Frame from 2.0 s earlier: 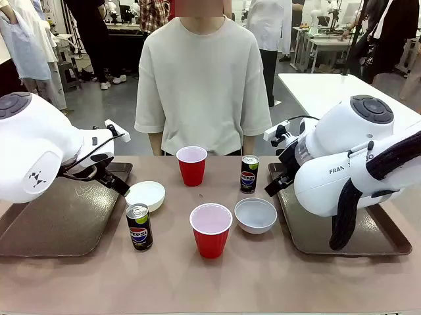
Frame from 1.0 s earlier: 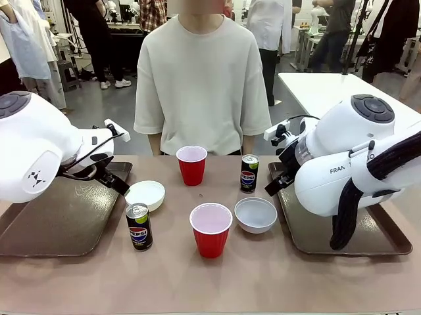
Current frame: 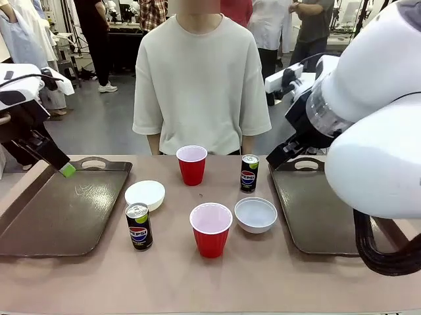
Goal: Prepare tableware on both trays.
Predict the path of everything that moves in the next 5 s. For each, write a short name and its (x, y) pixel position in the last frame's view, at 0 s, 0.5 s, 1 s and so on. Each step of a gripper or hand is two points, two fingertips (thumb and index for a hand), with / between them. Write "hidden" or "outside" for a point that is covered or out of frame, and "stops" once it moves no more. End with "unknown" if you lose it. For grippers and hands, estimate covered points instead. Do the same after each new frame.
red plastic cup: (210, 230) (210, 230) (210, 230) (210, 230) (210, 230) (210, 230) (210, 230) (210, 230) (210, 230) (201, 200) (196, 95)
hand on the right: outside outside outside outside outside outside (241, 154)/(244, 163) (229, 149)/(237, 166) (197, 177)/(232, 199) (195, 168)/(222, 197) (207, 81)/(185, 107)
robot's left gripper: (70, 172)/(47, 156) (74, 171)/(51, 156) (64, 151)/(53, 160) (42, 131)/(38, 155) (26, 129)/(19, 154) (26, 131)/(17, 155) (26, 131)/(17, 155) (26, 131)/(17, 155) (49, 134)/(35, 153) (108, 157)/(81, 159) (129, 175)/(102, 173)
robot's right gripper: (304, 145)/(274, 164) (304, 153)/(275, 172) (349, 151)/(325, 143) (375, 143)/(362, 119) (386, 171)/(372, 147) (390, 174)/(375, 152) stops

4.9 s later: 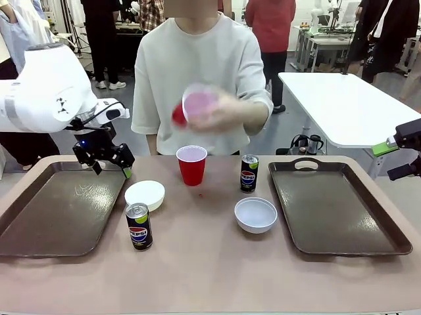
red plastic cup: (195, 107) (198, 45) (214, 100) (286, 148) (345, 186) stops
black Pepsi can: (139, 227) (139, 227) (139, 227) (139, 227) (139, 227) (139, 227) (139, 227) (139, 227) (139, 227) (139, 227) (118, 213)
white bowl: (145, 196) (145, 196) (145, 196) (145, 196) (145, 196) (142, 193) (125, 168) (117, 158) (75, 162) (16, 174) (3, 186)
hand on the left: outside outside outside outside outside outside outside outside (157, 142)/(152, 146) (154, 184)/(128, 202) (130, 189)/(102, 205)
hand on the right: (204, 91)/(187, 122) (219, 41)/(176, 48) (222, 77)/(210, 94) (277, 129)/(297, 130) (316, 162)/(350, 151) outside outside outside outside outside outside
robot's left gripper: (126, 175)/(99, 172) (129, 175)/(103, 173) (141, 188)/(117, 185) (142, 192)/(129, 190) (138, 197)/(134, 196) (131, 191)/(130, 191) (115, 171)/(113, 171) (99, 155)/(97, 155) (72, 159)/(71, 159) outside outside

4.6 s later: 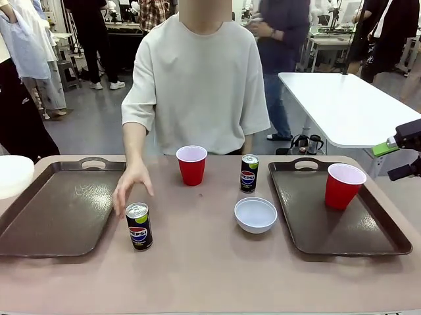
black Pepsi can: (139, 227) (112, 209) (86, 191) (65, 177) stops
white bowl: (4, 177) (3, 189) (2, 201) (2, 210) (8, 206) (43, 198) (59, 204) (61, 209) (62, 213) stops
hand on the left: (153, 195)/(122, 216) (124, 187)/(97, 202) (96, 179)/(72, 188) (85, 169)/(66, 172) (142, 148)/(134, 151) outside outside outside outside outside outside
hand on the right: outside outside outside outside outside outside outside outside outside (242, 134)/(245, 146) (247, 153)/(264, 175)
robot's left gripper: outside outside (1, 191)/outside outside outside (30, 196)/(29, 196) (50, 209)/(49, 209) (63, 211)/(37, 209) (57, 209)/(37, 207) (56, 179)/(36, 186) (26, 126)/(26, 151)

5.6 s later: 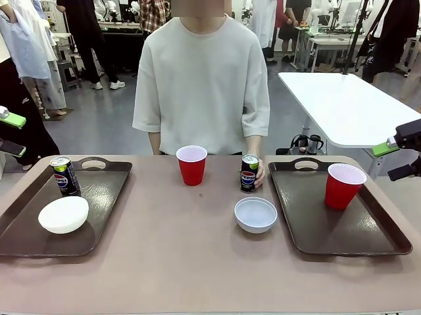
black Pepsi can: (249, 174) (215, 105) (195, 90) (231, 125) (302, 169) (304, 175) stops
hand on the right: (242, 167)/(257, 178) (225, 107)/(205, 110) (206, 88)/(182, 94) (238, 126)/(224, 130) (290, 168)/(315, 166) (289, 169)/(316, 167) (301, 150)/(310, 146) outside outside outside outside
robot's right gripper: (390, 176)/(375, 153) (371, 170)/(345, 151) (327, 190)/(293, 181) (319, 194)/(285, 186) (390, 209)/(344, 201) (407, 221)/(359, 209) (397, 204)/(351, 191) (322, 172)/(285, 163) (310, 171)/(275, 164) (309, 187)/(275, 185) (295, 200)/(265, 199)

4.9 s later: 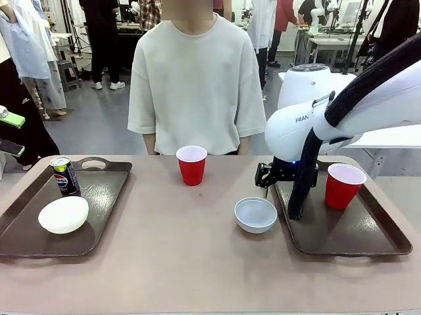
red plastic cup: (191, 165) (191, 165) (191, 165) (191, 164) (169, 166) (132, 171) (95, 175) stops
pale blue-grey bowl: (255, 215) (255, 215) (256, 212) (257, 208) (271, 202) (293, 195) (316, 188) (316, 201) (319, 213) (320, 217) (320, 220)
hand on the left: outside (172, 129)/(168, 137) (197, 140)/(190, 152) (210, 148)/(203, 161) (188, 144)/(181, 157) (155, 138)/(145, 150) (122, 133)/(109, 143) (149, 144)/(141, 151) outside outside outside
robot's right gripper: (297, 197)/(265, 196) (284, 212)/(267, 212) (274, 213)/(274, 213) (274, 210)/(273, 210) (293, 188)/(292, 188) (337, 187)/(335, 187) (338, 188)/(337, 188) (336, 201)/(334, 201) (337, 210)/(336, 210) (340, 221)/(335, 221) (347, 213)/(326, 213)

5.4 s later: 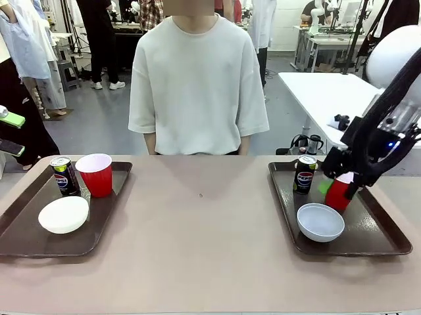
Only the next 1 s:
robot's right gripper: (348, 197)/(321, 189) (322, 178)/(310, 147) (302, 166)/(304, 123)

